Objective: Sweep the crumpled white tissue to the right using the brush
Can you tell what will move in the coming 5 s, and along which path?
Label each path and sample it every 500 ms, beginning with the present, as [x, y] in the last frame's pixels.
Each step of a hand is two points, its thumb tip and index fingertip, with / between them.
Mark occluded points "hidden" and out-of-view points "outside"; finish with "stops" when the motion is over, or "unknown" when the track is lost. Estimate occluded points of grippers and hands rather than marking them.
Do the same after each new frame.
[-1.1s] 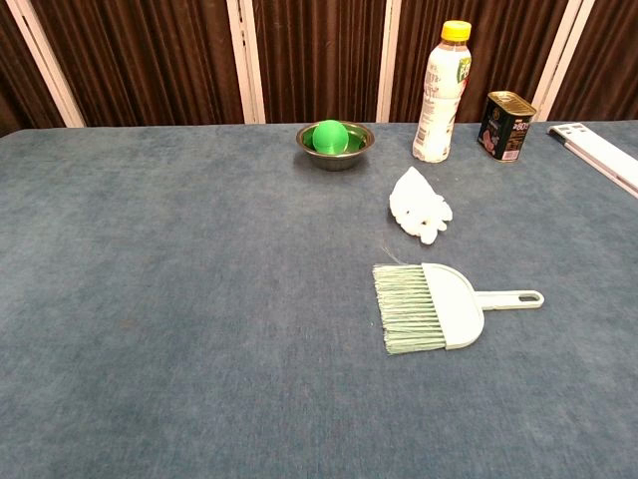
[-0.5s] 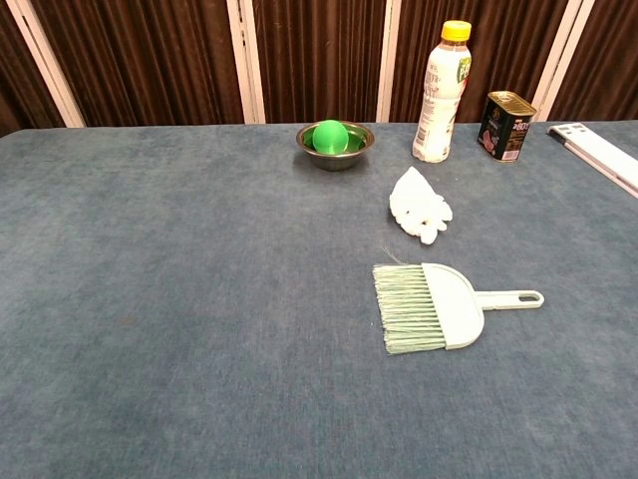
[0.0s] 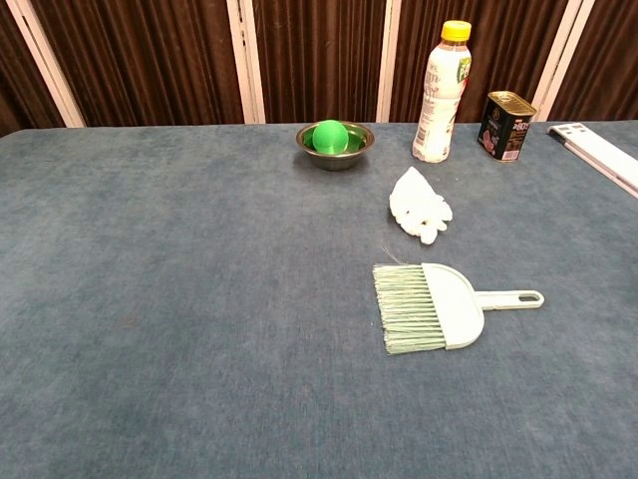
pale green hand brush: [439, 306] [439, 306] [439, 306] [439, 306] [439, 307] [436, 301] [411, 264] [398, 233] [416, 201] [534, 162] [530, 127]
crumpled white tissue: [419, 207] [419, 207] [419, 207] [419, 207] [419, 207] [419, 207] [419, 207] [419, 207] [421, 206] [485, 191] [494, 194]
white five-fingered robot hand: outside outside [556, 303]/[536, 269] [511, 312]/[494, 280] [503, 316]/[491, 288] [496, 306]/[490, 283] [475, 255]/[467, 233] [455, 218]/[448, 199] [467, 182]/[461, 166] [589, 135]/[581, 119] [590, 99]/[582, 80]

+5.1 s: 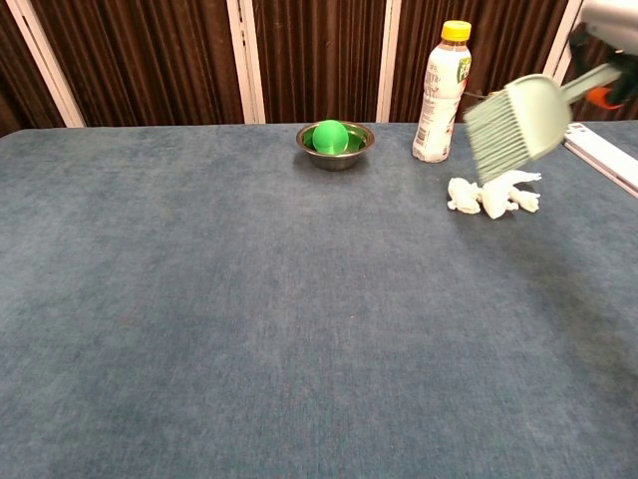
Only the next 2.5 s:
pale green hand brush: [528, 122] [467, 187] [527, 172] [627, 115] [567, 147] [499, 282]
crumpled white tissue: [494, 195] [494, 195] [509, 192] [535, 187] stops
white five-fingered robot hand: [589, 95]/[581, 75] [518, 158]/[506, 143] [562, 154]/[553, 140] outside outside [575, 268]/[564, 244]

